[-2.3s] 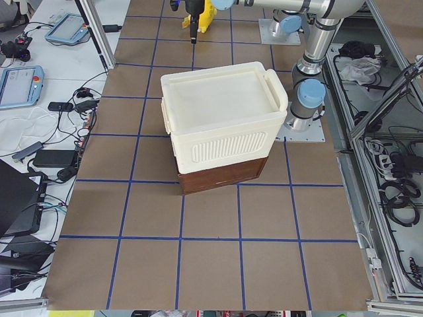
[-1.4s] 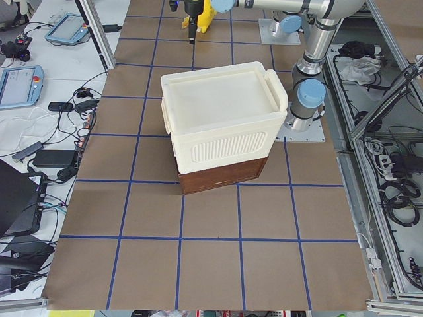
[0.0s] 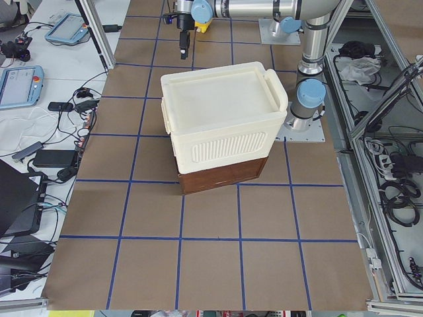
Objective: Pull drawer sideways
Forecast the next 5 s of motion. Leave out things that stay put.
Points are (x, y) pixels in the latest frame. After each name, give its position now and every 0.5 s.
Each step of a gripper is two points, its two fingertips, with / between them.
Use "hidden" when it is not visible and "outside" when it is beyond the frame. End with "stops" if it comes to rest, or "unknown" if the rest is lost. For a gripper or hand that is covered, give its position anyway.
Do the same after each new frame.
robot gripper: (183, 59)/(186, 56) (184, 70)/(187, 67) (184, 80)/(188, 78) (185, 88)/(191, 86) (188, 93)/(194, 91) (190, 97)/(197, 95) (194, 100)/(202, 98) (195, 102)/(203, 100) (195, 103)/(203, 101) stops

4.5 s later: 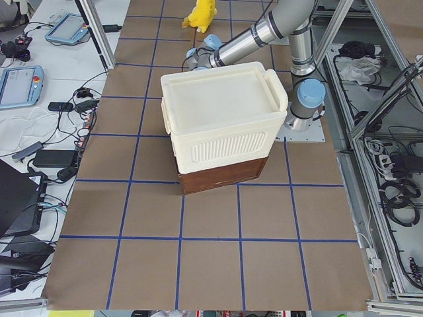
robot gripper: (194, 104)/(202, 102) (192, 103)/(200, 101) (190, 102)/(198, 100) (189, 102)/(197, 100) (189, 102)/(197, 100) (190, 102)/(196, 101) stops

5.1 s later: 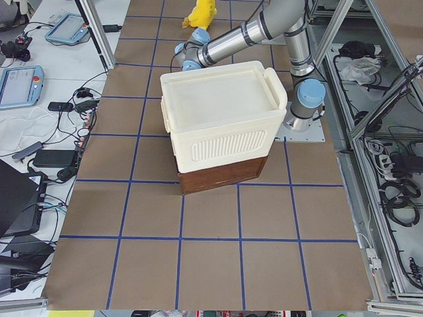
robot gripper: (192, 98)/(194, 98) (192, 96)/(195, 96) (193, 94)/(196, 94) (193, 93)/(197, 92) (193, 92)/(198, 91) (192, 91)/(200, 89) (192, 88)/(200, 87) (193, 83)/(200, 81) (195, 69)/(200, 66) (200, 60)/(200, 56) (204, 52)/(201, 48)

